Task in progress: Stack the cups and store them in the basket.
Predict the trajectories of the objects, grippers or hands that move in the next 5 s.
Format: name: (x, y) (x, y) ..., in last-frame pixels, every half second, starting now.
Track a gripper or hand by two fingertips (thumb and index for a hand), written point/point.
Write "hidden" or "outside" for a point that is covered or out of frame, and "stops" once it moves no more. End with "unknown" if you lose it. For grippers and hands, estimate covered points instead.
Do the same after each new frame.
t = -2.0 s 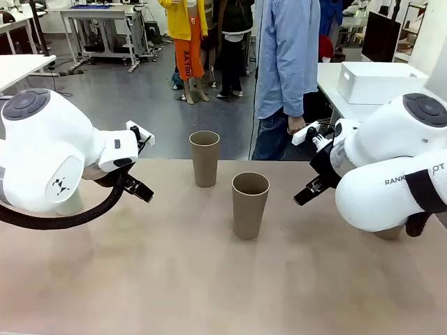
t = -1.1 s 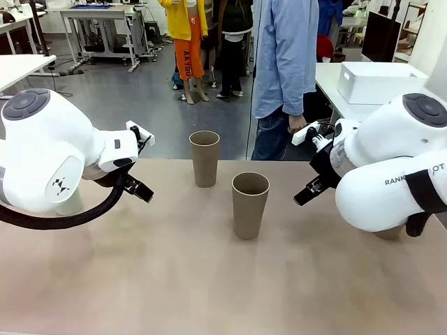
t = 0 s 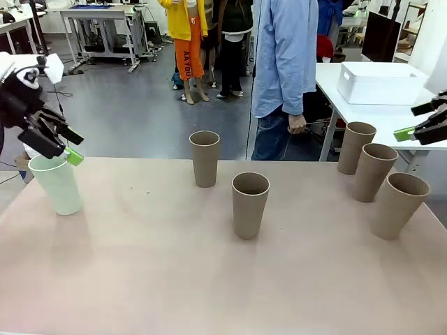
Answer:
hand on the left: (304, 128)/(299, 131) (303, 128)/(298, 131) (302, 128)/(297, 131) (301, 127)/(296, 131) (300, 127)/(295, 131) (301, 127)/(296, 131) (295, 127)/(290, 131) (285, 127)/(281, 130) (275, 126)/(271, 129) (249, 132)/(245, 135) (213, 143)/(209, 145)
hand on the right: outside outside outside outside outside outside outside outside (288, 110)/(291, 112) (284, 117)/(286, 119) (275, 129)/(278, 131)
robot's left gripper: (83, 164)/(87, 143) (81, 167)/(86, 145) (74, 155)/(86, 135) (22, 163)/(53, 143) outside/(27, 136) outside/(20, 130) outside/(8, 124) stops
robot's right gripper: (408, 114)/(393, 136) (405, 114)/(390, 137) (374, 107)/(365, 126) (394, 114)/(393, 127) (432, 122)/(431, 137) (445, 130)/(445, 146) outside stops

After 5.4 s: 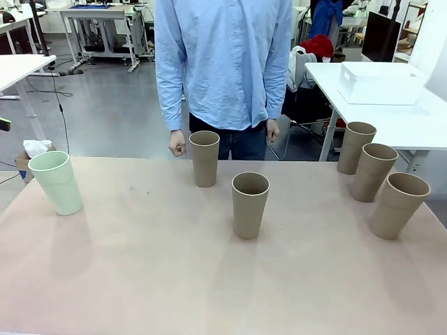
hand on the right: (269, 139)/(272, 141) (270, 142)/(273, 144) (270, 145)/(274, 147) (270, 147)/(273, 149) (267, 156)/(271, 158) (269, 157)/(273, 159) (268, 155)/(272, 157) stops
robot's left gripper: outside/(9, 125) outside/(9, 125) outside/(9, 125) outside/(9, 125) outside/(10, 125) outside/(26, 130) outside/(25, 137) (3, 158)/(28, 144) (7, 161)/(29, 144) (16, 171)/(31, 151) (30, 176)/(41, 157)
robot's right gripper: outside outside outside outside outside (441, 144)/outside (446, 171)/outside (435, 180)/outside (434, 182)/outside (424, 194)/(444, 217) (409, 198)/(428, 221)

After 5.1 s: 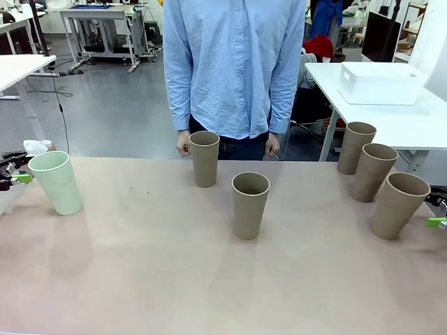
robot's left gripper: (32, 177)/(42, 158) (36, 180)/(45, 160) (39, 189)/(51, 170) (41, 193)/(55, 173) (43, 194)/(58, 174) (44, 194)/(61, 174) (51, 197)/(68, 177) (58, 198)/(74, 179) (62, 199)/(79, 180) (63, 199)/(80, 179) (66, 196)/(80, 179)
robot's right gripper: (407, 200)/(426, 223) (402, 201)/(420, 223) (398, 199)/(417, 221) (390, 201)/(409, 223) (387, 204)/(407, 225) (387, 204)/(407, 225) (385, 204)/(404, 225) (377, 206)/(397, 227) (375, 206)/(396, 227) (372, 206)/(393, 226) (370, 206)/(387, 223)

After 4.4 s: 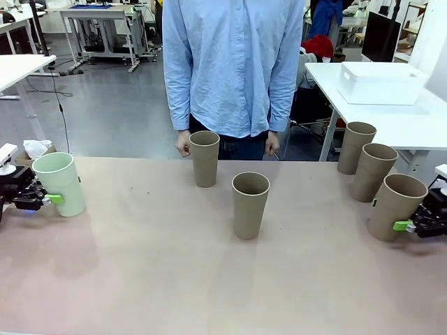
light green cup: (61, 184) (61, 185) (60, 184) (58, 181) (50, 166) (51, 158) (73, 165) (93, 176) stops
brown cup: (395, 207) (394, 207) (393, 207) (393, 205) (391, 199) (386, 191) (374, 183) (364, 182) stops
hand on the left: (190, 153)/(185, 155) (190, 153)/(186, 155) (190, 153)/(186, 155) (190, 153)/(186, 155) (189, 153)/(185, 155) (189, 153)/(185, 155) (189, 153)/(185, 155) (189, 153)/(185, 155) (189, 153)/(185, 155) (190, 154)/(186, 156) (199, 146)/(191, 150)
robot's left gripper: (64, 199)/(80, 179) (63, 198)/(79, 178) (71, 192)/(79, 182) (64, 195)/(79, 178) (55, 181)/(71, 162) (58, 170)/(73, 149) (88, 179)/(99, 158) (103, 190)/(113, 169) stops
robot's right gripper: (373, 206)/(394, 226) (370, 204)/(391, 225) (371, 209)/(380, 219) (371, 205)/(388, 222) (367, 198)/(384, 216) (359, 187)/(372, 208) (345, 178)/(354, 200) (341, 179)/(348, 199) stops

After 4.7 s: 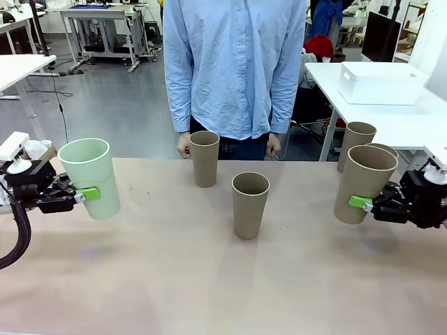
brown cup: (205, 158) (205, 158) (205, 158) (205, 158) (198, 137) (84, 50) (78, 105) (85, 147) (86, 161) stops
brown cup: (249, 204) (249, 204) (249, 204) (249, 204) (255, 161) (385, 53) (387, 114) (371, 165) stops
hand on the left: (191, 154)/(186, 156) (204, 141)/(194, 146) (218, 128)/(202, 137) (217, 135)/(212, 150) (207, 111)/(193, 121) (114, 40)/(56, 24) (106, 82)/(44, 75) (108, 127)/(49, 118) (127, 128)/(78, 124) (224, 129)/(217, 130) (356, 138)/(368, 139)
hand on the right: (268, 155)/(272, 157) (257, 150)/(264, 154) (246, 144)/(255, 151) (233, 172)/(240, 188) (248, 126)/(256, 131) (358, 31)/(416, 8) (361, 84)/(420, 77) (351, 138)/(395, 131) (339, 123)/(389, 136) (323, 109)/(332, 110) (352, 123)/(374, 125)

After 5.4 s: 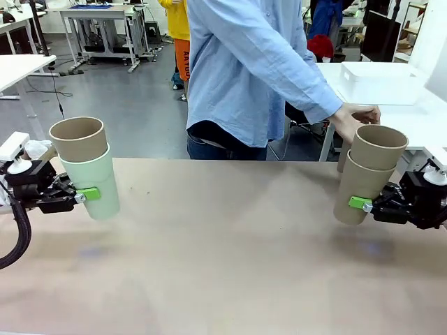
brown cup: hidden (297, 112) (117, 54) (75, 87) (74, 118) (77, 133) (79, 142) stops
brown cup: (355, 148) (372, 73) (381, 72) (383, 108) (382, 132) (380, 142) (379, 149) stops
hand on the left: (359, 147)/(376, 149) (285, 117)/(296, 107) (142, 54)/(94, 36) (102, 73)/(37, 59) (102, 79)/(49, 70) (109, 63)/(82, 59) (131, 72)/(121, 72) (175, 120)/(168, 121) (192, 144)/(187, 145) (192, 150)/(187, 152) (186, 154)/(180, 156)
hand on the right: (353, 125)/(374, 124) (353, 50)/(397, 40) (353, 44)/(414, 39) (357, 76)/(424, 76) (356, 86)/(407, 89) (349, 77)/(373, 79) (329, 87)/(336, 90) (289, 128)/(295, 130) (272, 146)/(277, 149) (270, 151)/(273, 153) (277, 150)/(281, 152)

